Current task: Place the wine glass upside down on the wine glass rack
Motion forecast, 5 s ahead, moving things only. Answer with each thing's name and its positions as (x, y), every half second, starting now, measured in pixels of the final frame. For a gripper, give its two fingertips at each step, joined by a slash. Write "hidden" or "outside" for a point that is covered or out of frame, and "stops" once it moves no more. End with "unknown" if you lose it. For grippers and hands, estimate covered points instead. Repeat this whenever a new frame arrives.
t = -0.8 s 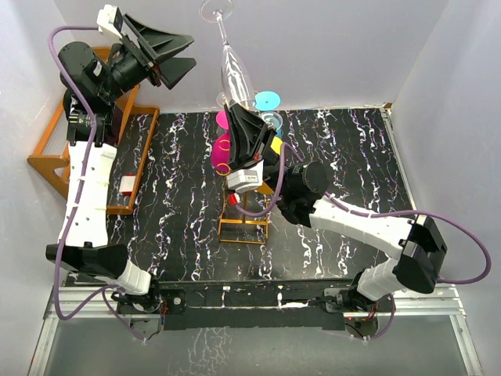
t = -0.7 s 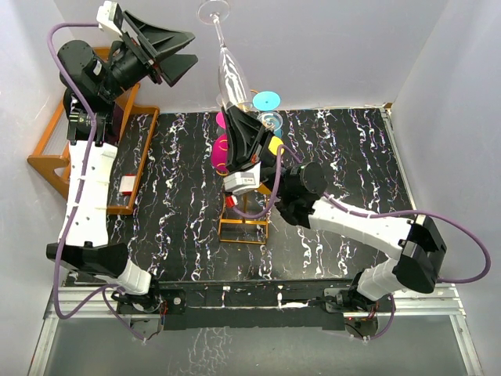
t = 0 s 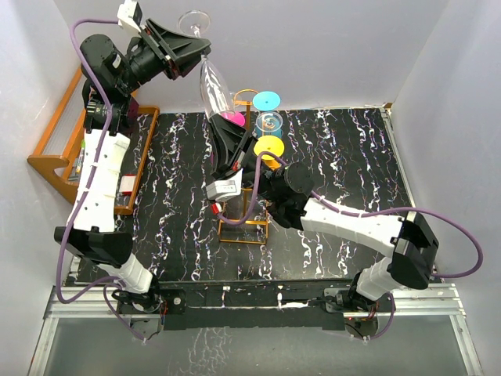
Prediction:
clear wine glass: (211, 78) (209, 74) (210, 71) (208, 71) (197, 70) (181, 95) (185, 165) (193, 171) (199, 163) (203, 155) (206, 157)
robot's left gripper: (210, 46)/(209, 41) (209, 42)/(209, 40) (214, 39)/(214, 38) (214, 39)/(214, 38) (196, 25)/(197, 26) (179, 69)/(181, 71) (197, 150)/(198, 152) (207, 159)/(207, 160) (211, 153)/(212, 155) (215, 145)/(216, 147) (219, 147)/(219, 149)
robot's right gripper: (206, 116)/(208, 114) (203, 118)/(205, 116) (203, 116)/(204, 114) (200, 118)/(204, 113) (205, 138)/(218, 120) (237, 144)/(259, 125) (266, 154)/(293, 132) (276, 168)/(301, 146) (276, 168)/(300, 147) (270, 171)/(293, 149) (272, 170)/(296, 149)

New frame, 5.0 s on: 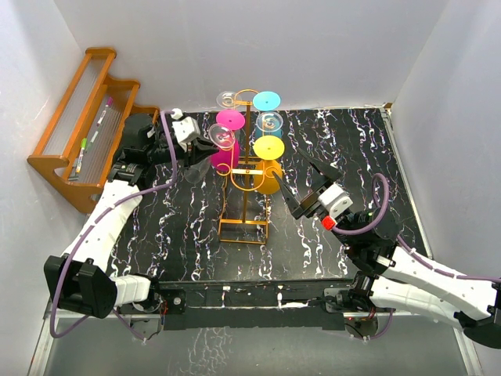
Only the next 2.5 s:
clear wine glass: (207, 157) (211, 158) (214, 159) (227, 163) stops
robot's left gripper: (219, 147)/(220, 149) (223, 149)/(223, 151) (225, 151)/(226, 153) (225, 147)/(227, 156) (211, 145)/(221, 167) (166, 152)/(192, 166)
robot's right gripper: (273, 170)/(296, 149) (273, 170)/(297, 149) (272, 170)/(296, 149) (272, 170)/(296, 149) (293, 130)/(333, 124) (348, 135)/(375, 149)

